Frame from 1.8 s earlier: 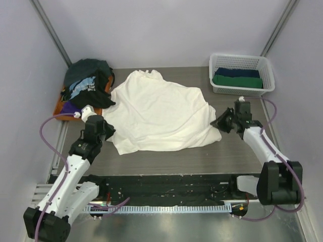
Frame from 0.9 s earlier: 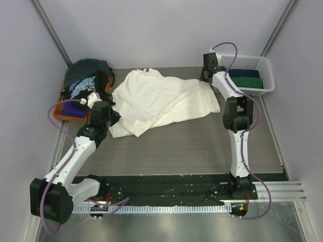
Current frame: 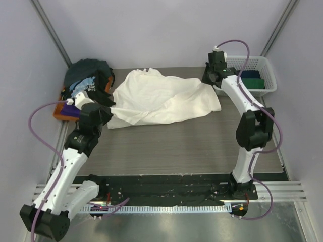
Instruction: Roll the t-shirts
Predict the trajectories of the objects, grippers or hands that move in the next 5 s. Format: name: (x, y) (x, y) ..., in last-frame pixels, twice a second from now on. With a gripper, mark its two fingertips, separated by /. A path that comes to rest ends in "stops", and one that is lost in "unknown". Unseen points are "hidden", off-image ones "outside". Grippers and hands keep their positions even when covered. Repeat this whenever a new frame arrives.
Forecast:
white floral t-shirt: (160, 99) (153, 98) (141, 114) (151, 110) (148, 50) (159, 82) (161, 100) (161, 110) (160, 110) (160, 107) (161, 105)
robot's left gripper: (109, 108)/(109, 108) (79, 83)/(79, 83) (15, 36)/(15, 36) (84, 21)/(84, 21) outside (106, 75)/(106, 75) (102, 134)/(102, 134) (104, 141)/(104, 141) (104, 129)/(104, 129) (107, 109)/(107, 109) (110, 103)/(110, 103)
robot's right gripper: (205, 81)/(205, 81) (228, 75)/(229, 75) (260, 59)/(260, 59) (214, 48)/(214, 48) (245, 11)/(245, 11) (215, 95)/(215, 95) (213, 143)/(213, 143) (217, 146)/(218, 146) (218, 138)/(218, 138) (219, 129)/(219, 129) (219, 121)/(219, 121)

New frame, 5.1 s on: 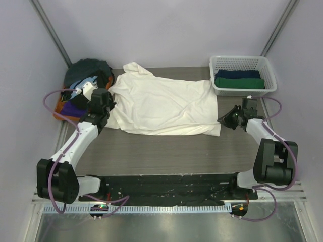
white floral t-shirt: (161, 105) (161, 103) (161, 102) (161, 101) (161, 100) (161, 100) (161, 100) (161, 100) (161, 100) (163, 101) (171, 106)
robot's left gripper: (109, 101)/(109, 101) (112, 92)/(112, 92) (113, 84)/(113, 84) (112, 78)/(112, 78) (109, 78)/(109, 78) (109, 75)/(109, 75) (117, 77)/(117, 77) (116, 80)/(126, 73) (103, 86)/(113, 77) (102, 116)/(110, 106) (117, 130)/(122, 122)
robot's right gripper: (219, 121)/(219, 121) (220, 116)/(220, 116) (219, 114)/(220, 114) (219, 111)/(219, 111) (220, 110)/(220, 110) (219, 109)/(219, 109) (216, 106)/(221, 112) (208, 128)/(213, 135) (213, 125)/(216, 134) (222, 129)/(222, 129) (236, 133)/(236, 133)

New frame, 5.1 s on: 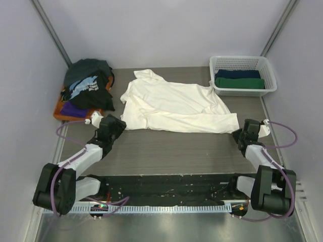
white floral t-shirt: (173, 106) (173, 106) (170, 109) (168, 111) (167, 113) (166, 114) (166, 114) (166, 114) (163, 111) (157, 107) (153, 104)
robot's left gripper: (118, 130)/(124, 122) (120, 130)/(125, 124) (114, 121)/(114, 121) (105, 131)/(105, 131) (101, 139)/(106, 131) (104, 144)/(110, 136) (105, 142)/(110, 134) (109, 135)/(109, 135) (103, 124)/(103, 124) (68, 86)/(68, 86) (68, 61)/(68, 61)
robot's right gripper: (235, 133)/(235, 133) (232, 133)/(232, 133) (232, 136)/(232, 136) (231, 141)/(231, 141) (229, 138)/(233, 143) (225, 138)/(229, 144) (227, 141)/(227, 141) (227, 141)/(227, 141) (231, 134)/(231, 134) (251, 84)/(251, 84) (256, 63)/(256, 63)

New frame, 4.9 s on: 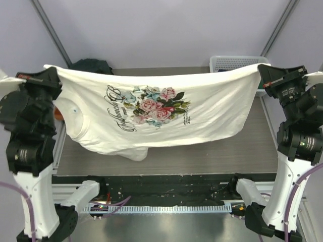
white floral t-shirt: (150, 109) (160, 87) (163, 78) (158, 105) (156, 121) (157, 129) stops
robot's left gripper: (55, 66)/(55, 66) (82, 48)/(82, 48) (89, 54)/(89, 54) (97, 112)/(97, 112) (95, 142)/(95, 141) (87, 149)/(91, 140) (107, 126)/(113, 120) (112, 109)/(118, 103) (113, 105)/(118, 99) stops
robot's right gripper: (261, 65)/(261, 65) (248, 46)/(248, 46) (234, 64)/(234, 64) (222, 116)/(222, 116) (225, 140)/(226, 140) (229, 140)/(232, 148) (218, 117)/(224, 121) (193, 100)/(203, 101) (185, 100)/(193, 98) (192, 97)/(196, 96) (202, 95)/(202, 95)

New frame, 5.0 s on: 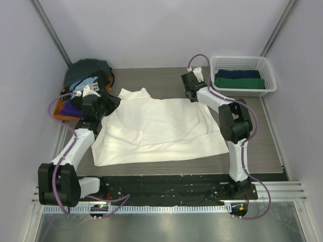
robot's left gripper: (114, 104)/(120, 98) (117, 104)/(123, 99) (117, 105)/(123, 100) (113, 95)/(121, 91) (117, 91)/(125, 86) (122, 92)/(132, 89) (121, 95)/(131, 94) (125, 96)/(125, 96) (124, 88)/(124, 88) (119, 85)/(119, 85) (119, 86)/(119, 86)
robot's right gripper: (205, 94)/(205, 94) (203, 90)/(212, 89) (192, 87)/(201, 86) (192, 94)/(196, 93) (202, 92)/(202, 92) (207, 91)/(207, 91) (207, 92)/(207, 92) (208, 92)/(208, 92) (211, 92)/(211, 92) (213, 93)/(213, 93) (219, 91)/(219, 91)

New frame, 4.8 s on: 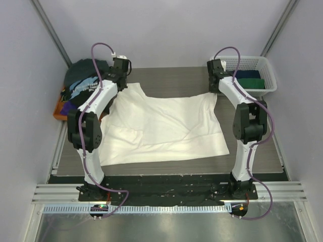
robot's left gripper: (118, 86)/(118, 86) (122, 84)/(122, 84) (123, 84)/(123, 84) (123, 83)/(123, 83) (124, 86)/(124, 86) (123, 83)/(123, 83) (123, 83)/(123, 83) (122, 83)/(122, 83) (120, 81)/(120, 81) (119, 90)/(119, 90) (115, 101)/(115, 101)
robot's right gripper: (217, 92)/(217, 92) (222, 91)/(222, 91) (222, 93)/(230, 94) (224, 102)/(232, 107) (219, 100)/(226, 107) (218, 97)/(224, 103) (220, 98)/(220, 99) (222, 99)/(222, 99) (222, 100)/(222, 100) (223, 103)/(223, 103) (225, 110)/(225, 110)

